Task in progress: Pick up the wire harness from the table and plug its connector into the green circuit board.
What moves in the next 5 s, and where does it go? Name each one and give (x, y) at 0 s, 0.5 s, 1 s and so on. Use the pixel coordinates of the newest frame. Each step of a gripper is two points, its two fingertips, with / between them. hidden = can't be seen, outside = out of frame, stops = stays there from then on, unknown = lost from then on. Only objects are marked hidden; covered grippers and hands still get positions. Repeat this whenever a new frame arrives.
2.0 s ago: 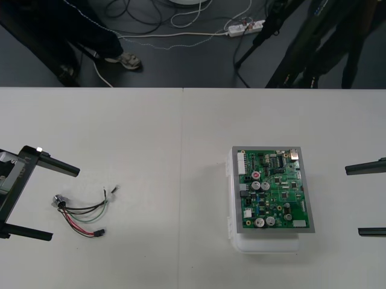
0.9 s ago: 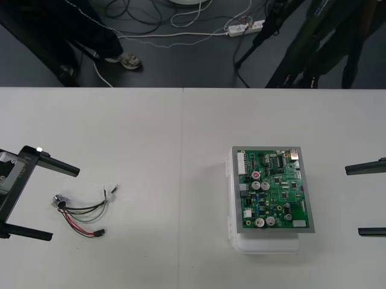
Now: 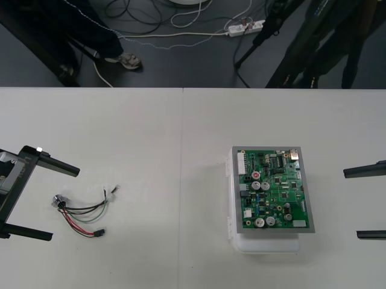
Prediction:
robot's left gripper: (47, 236)/(73, 180) (58, 235)/(78, 181) (55, 231)/(73, 181) (38, 228)/(59, 180) (19, 226)/(46, 181) (24, 225)/(54, 189) (26, 220)/(53, 188) (33, 217)/(58, 189) (39, 212)/(67, 191) (42, 215)/(70, 195) (48, 210)/(64, 199)
robot's right gripper: (355, 226)/(344, 174) (349, 237)/(336, 185) (359, 234)/(343, 182) (362, 223)/(348, 173) (360, 206)/(347, 159) (338, 204)/(329, 160) (321, 203)/(315, 158) (324, 195)/(320, 148) (351, 186)/(346, 140) (361, 178)/(356, 130) (368, 178)/(361, 128)

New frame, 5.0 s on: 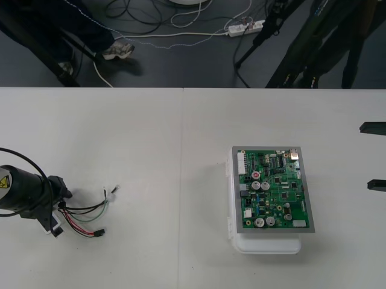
wire harness: (83, 212) (84, 212) (87, 209) (94, 200) (102, 190) (114, 180) (141, 168) (158, 148) (167, 152) (180, 166) (195, 171)
robot's left gripper: (48, 210)/(64, 199) (52, 208)/(61, 201) (53, 207)/(62, 199) (57, 183)/(65, 173) (59, 185)/(66, 174) (81, 198)/(87, 183) (116, 195)/(119, 179) (142, 193)/(144, 177) (147, 211)/(152, 192) (159, 235)/(167, 214) (170, 241)/(180, 221)
robot's right gripper: (368, 178)/(361, 128) (350, 197)/(341, 146) (344, 204)/(334, 153) (344, 204)/(333, 153) (346, 202)/(335, 151) (350, 197)/(340, 145) stops

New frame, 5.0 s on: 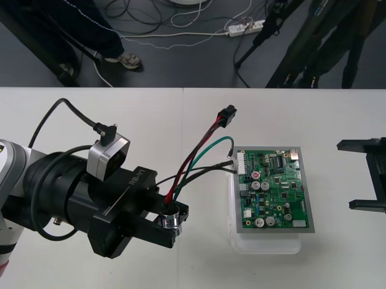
wire harness: (195, 171) (207, 187) (207, 188) (213, 194) stops
robot's left gripper: (170, 241)/(180, 221) (171, 258)/(184, 238) (171, 261)/(184, 240) (174, 269)/(189, 249) stops
robot's right gripper: (350, 197)/(339, 146) (350, 196)/(339, 144) (338, 199)/(320, 148) (326, 199)/(301, 147) (312, 202)/(282, 146) (308, 214)/(273, 152) (278, 189)/(251, 133) (272, 179)/(240, 125) (274, 176)/(234, 119) (290, 204)/(235, 141) (291, 184)/(232, 122)

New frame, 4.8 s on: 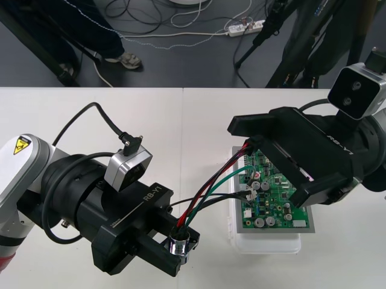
wire harness: (213, 195) (213, 195) (215, 196) (215, 196) (217, 185) (218, 182) (249, 190) (252, 167) (252, 155) (249, 154) (244, 155)
robot's left gripper: (174, 270)/(189, 250) (174, 270)/(189, 250) (174, 270)/(189, 250) (174, 270)/(189, 250) (155, 269)/(197, 222) (155, 261)/(195, 214) (135, 245)/(171, 198) (134, 223)/(162, 181) (156, 184)/(171, 139) (166, 161)/(176, 116) (182, 155)/(189, 109)
robot's right gripper: (294, 190)/(235, 128) (290, 180)/(230, 120) (259, 155)/(247, 142) (257, 152)/(250, 145) (257, 152)/(250, 144) (260, 152)/(253, 145) (291, 162)/(283, 155) (301, 148)/(295, 142) (273, 132)/(270, 126) (265, 132)/(264, 126) (250, 126)/(250, 119)

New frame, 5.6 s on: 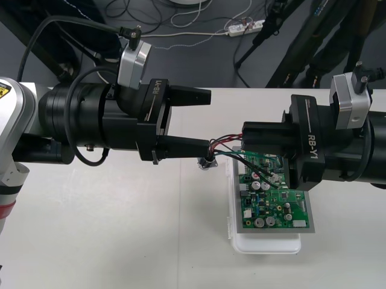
wire harness: (236, 157) (232, 159) (227, 158) (226, 157) (225, 157) (225, 158) (224, 160) (223, 162) (219, 165) (214, 169) (205, 174)
robot's left gripper: (205, 150)/(209, 105) (209, 154)/(215, 105) (213, 171)/(221, 120) (215, 175)/(224, 119) (216, 179)/(227, 121) (220, 166)/(227, 134) (223, 150)/(224, 148) (224, 149)/(224, 148) (224, 149)/(224, 148) (218, 153)/(218, 151) (199, 162)/(200, 161)
robot's right gripper: (242, 138)/(242, 131) (237, 139)/(237, 132) (232, 138)/(232, 131) (231, 137)/(231, 130) (230, 137)/(230, 130) (230, 138)/(230, 131) (229, 141)/(230, 134) (230, 143)/(230, 131) (229, 170)/(231, 108) (234, 185)/(233, 122) (277, 202)/(263, 146)

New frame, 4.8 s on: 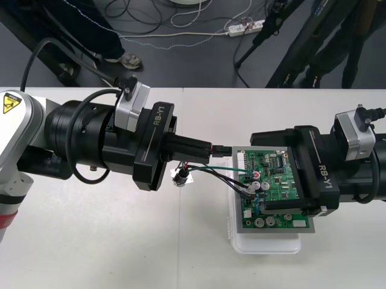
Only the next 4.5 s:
wire harness: (211, 171) (194, 178) (182, 188) (188, 196) (198, 200) (205, 202) (208, 199) (211, 198) stops
robot's left gripper: (206, 159)/(207, 158) (186, 168)/(186, 166) (171, 180)/(171, 179) (178, 196)/(178, 195) (192, 199)/(192, 198) (203, 199)/(204, 198) (210, 195)/(210, 194) (217, 194)/(217, 193) stops
robot's right gripper: (261, 201)/(251, 141) (297, 201)/(282, 148) (319, 199)/(307, 149) (344, 204)/(334, 160) (357, 202)/(348, 161) (346, 205)/(338, 165) (327, 206)/(322, 169) (313, 207)/(307, 170) (311, 213)/(304, 176) (307, 210)/(302, 173)

